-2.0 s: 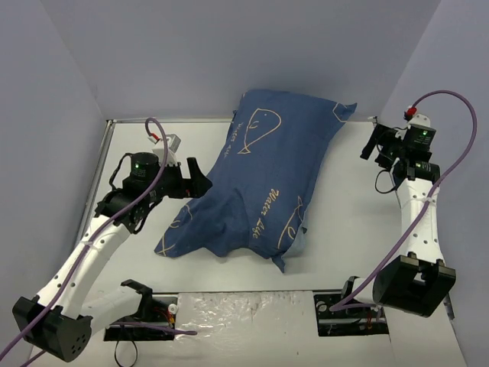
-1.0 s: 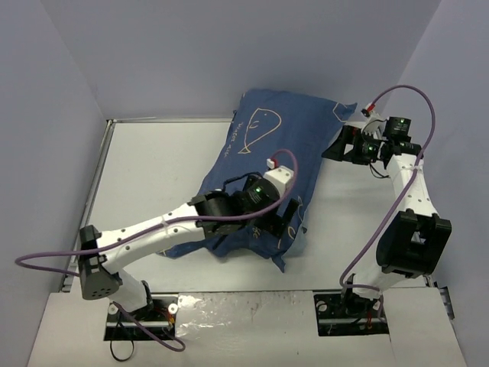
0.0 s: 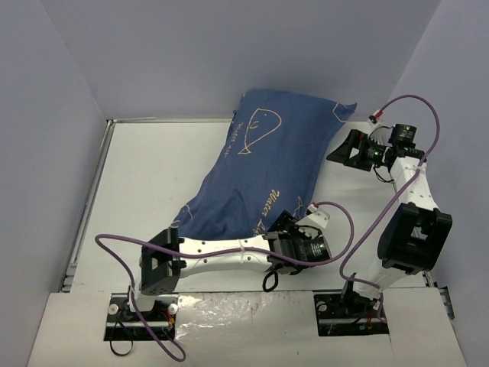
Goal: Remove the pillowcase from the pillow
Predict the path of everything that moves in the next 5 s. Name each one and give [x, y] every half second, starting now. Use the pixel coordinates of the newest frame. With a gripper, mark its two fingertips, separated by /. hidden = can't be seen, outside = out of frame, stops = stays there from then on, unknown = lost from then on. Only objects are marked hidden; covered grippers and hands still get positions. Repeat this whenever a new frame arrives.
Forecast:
blue pillowcase: [260, 178] [256, 174] [246, 167] [242, 167] [238, 167] [232, 165] [250, 171] [334, 192] [299, 195] stops
robot's left gripper: [276, 230]/[296, 243] [269, 224]/[270, 224] [226, 193]/[228, 193] [208, 189]/[210, 189] [202, 187]/[204, 187] [199, 179]/[201, 179] [193, 168]/[195, 167] [243, 183]/[245, 183] [231, 168]/[232, 168] [203, 128]/[228, 122] [211, 189]/[235, 188]
robot's right gripper: [328, 157]/[344, 163] [329, 153]/[345, 164] [313, 136]/[328, 132] [302, 151]/[312, 122] [309, 177]/[305, 148] [294, 154]/[295, 144] [333, 135]/[334, 133] [360, 110]/[361, 108] [327, 133]/[328, 133] [312, 119]/[336, 106] [280, 156]/[295, 143]

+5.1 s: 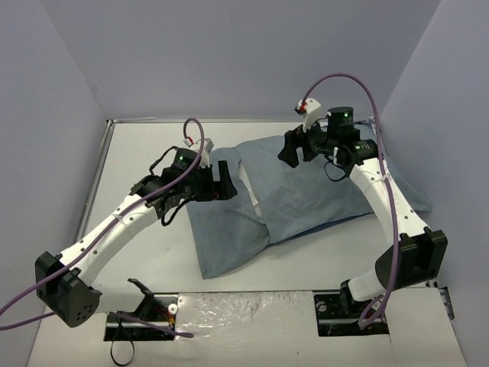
blue pillowcase: [298, 193] [298, 193] [298, 193] [298, 193] [298, 193] [301, 190] [307, 187] stops
white pillow: [306, 187] [306, 187] [306, 187] [306, 187] [306, 187] [312, 183] [323, 176] [326, 172] stops
robot's left gripper: [212, 193]/[236, 191] [230, 183]/[251, 180] [227, 192]/[228, 192] [216, 193]/[217, 193] [210, 202]/[212, 202] [212, 206]/[214, 205] [224, 212]/[225, 211] [238, 215]/[249, 215] [243, 197]/[261, 194] [254, 213]/[271, 210] [267, 229]/[272, 229]
robot's right gripper: [278, 156]/[294, 144] [267, 152]/[287, 147] [249, 161]/[268, 155] [228, 181]/[251, 170] [233, 188]/[250, 180] [257, 176]/[258, 175] [268, 172]/[269, 171] [270, 158]/[271, 158] stops

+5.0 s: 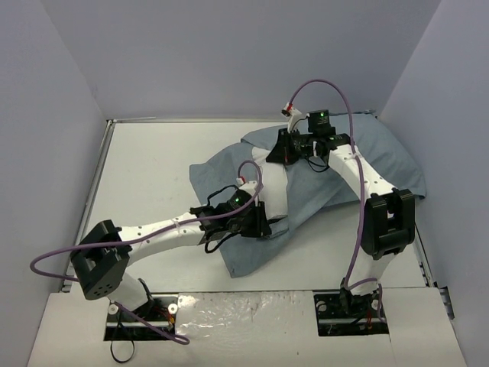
blue pillowcase: [307, 183] [306, 181] [307, 187] [305, 190] [304, 192] [304, 193] [304, 193] [304, 193] [299, 195] stops
white pillow: [326, 173] [329, 171] [328, 176] [325, 180] [326, 182] [326, 183] [326, 183] [324, 183] [316, 188] [312, 191] [311, 190]
robot's left gripper: [266, 232]/[271, 232] [252, 237]/[261, 238] [227, 192]/[247, 191] [239, 197]/[250, 197] [231, 184]/[232, 184] [230, 191]/[245, 187] [242, 195]/[257, 196] [222, 192]/[223, 191] [216, 188]/[217, 187] [220, 178]/[222, 177] [225, 170]/[227, 169]
robot's right gripper: [267, 160]/[268, 159] [269, 159]/[270, 158] [268, 173]/[269, 172] [267, 175]/[268, 175] [269, 179]/[270, 178] [269, 179]/[270, 178] [269, 180]/[270, 178] [270, 183]/[271, 181] [269, 202]/[269, 201] [266, 214]/[265, 213] [267, 213]/[266, 211]

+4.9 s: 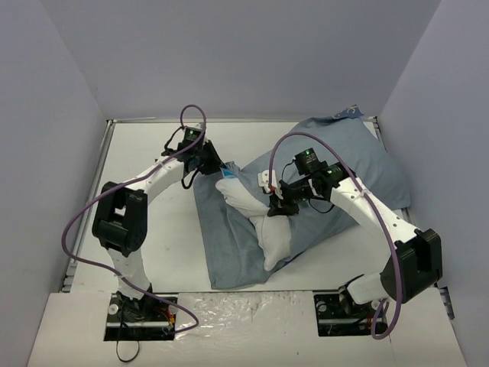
blue pillowcase: [296, 196] [292, 196] [289, 195] [289, 197] [289, 197] [289, 197] [286, 194] [272, 190] [249, 187] [236, 186] [235, 186]
white pillow: [312, 192] [306, 185] [302, 180] [296, 188] [296, 188] [296, 188] [292, 185] [276, 184] [250, 181] [234, 179] [234, 180]
robot's left gripper: [224, 168]/[226, 167] [201, 134]/[215, 128] [200, 178]/[215, 171] [212, 193]/[228, 184] [224, 216]/[241, 205] [226, 217]/[245, 206] [230, 208]/[246, 196] [215, 187]/[216, 186] [172, 183]/[173, 182] [166, 183]/[167, 182] [166, 183]/[167, 182]
robot's right gripper: [267, 215]/[267, 213] [257, 194]/[257, 192] [251, 173]/[251, 171] [247, 181]/[252, 160] [316, 163]/[333, 150] [317, 171]/[333, 158] [318, 173]/[334, 159] [318, 167]/[334, 153] [332, 158]/[352, 151] [333, 202]/[344, 188] [335, 196]/[336, 195]

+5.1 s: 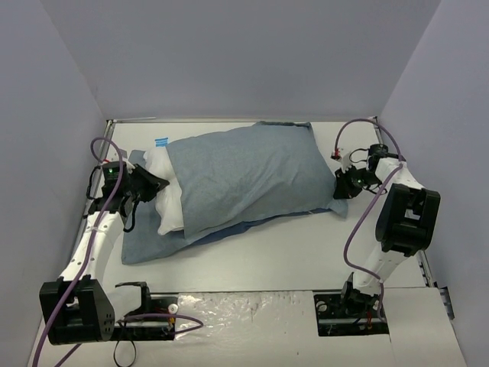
blue pillowcase: [235, 186] [242, 190] [239, 194] [237, 199] [235, 200] [233, 208] [234, 208] [234, 208] [235, 207] [246, 191] [251, 196]
white pillow: [235, 180] [237, 184] [229, 188] [228, 193] [227, 195] [226, 204] [226, 204] [226, 204] [227, 202] [232, 186] [225, 190]
robot's left gripper: [166, 183]/[167, 182] [160, 182]/[161, 181] [149, 192]/[150, 191] [159, 205]/[160, 204] [159, 208]/[160, 207] [152, 199]/[153, 198] [154, 196]/[155, 195] [154, 196]/[155, 195] [154, 196]/[155, 195] [149, 180]/[151, 179] [142, 177]/[143, 176]
robot's right gripper: [335, 197]/[336, 196] [356, 192]/[357, 192] [378, 209]/[379, 208] [348, 164]/[360, 156] [292, 141]/[308, 142] [295, 173]/[309, 171] [315, 150]/[333, 159] [306, 154]/[326, 164] [305, 162]/[306, 163] [338, 135]/[339, 136] [364, 143]/[365, 143]

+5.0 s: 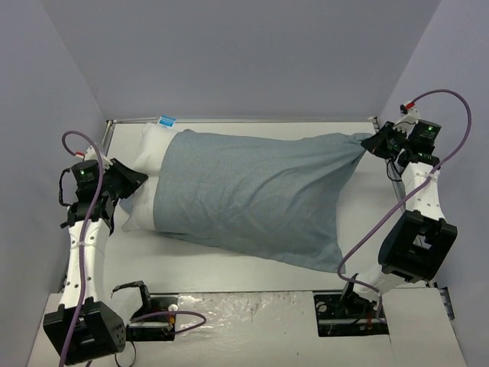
blue pillowcase: [251, 196] [251, 205] [248, 212] [235, 203] [232, 203] [232, 202] [237, 181] [239, 178] [242, 178] [250, 179] [256, 183]
white pillow: [225, 189] [223, 199] [225, 209] [217, 200] [215, 199] [215, 199] [225, 183] [228, 180] [229, 179] [233, 177] [228, 179]
robot's left gripper: [142, 176]/[143, 175] [141, 187]/[142, 186] [145, 199]/[146, 198] [143, 194]/[144, 192] [144, 191]/[145, 189] [145, 188]/[145, 187] [147, 191]/[147, 189] [150, 194]/[151, 192] [150, 192]/[151, 191] [152, 184]/[152, 183] [147, 172]/[147, 170]
robot's right gripper: [364, 142]/[365, 143] [367, 152]/[368, 152] [367, 160]/[369, 160] [339, 180]/[356, 171] [306, 231]/[309, 207] [309, 236]/[310, 231] [322, 179]/[323, 177] [328, 194]/[335, 186] [318, 202]/[330, 185] [342, 188]/[343, 188] [369, 205]/[371, 204]

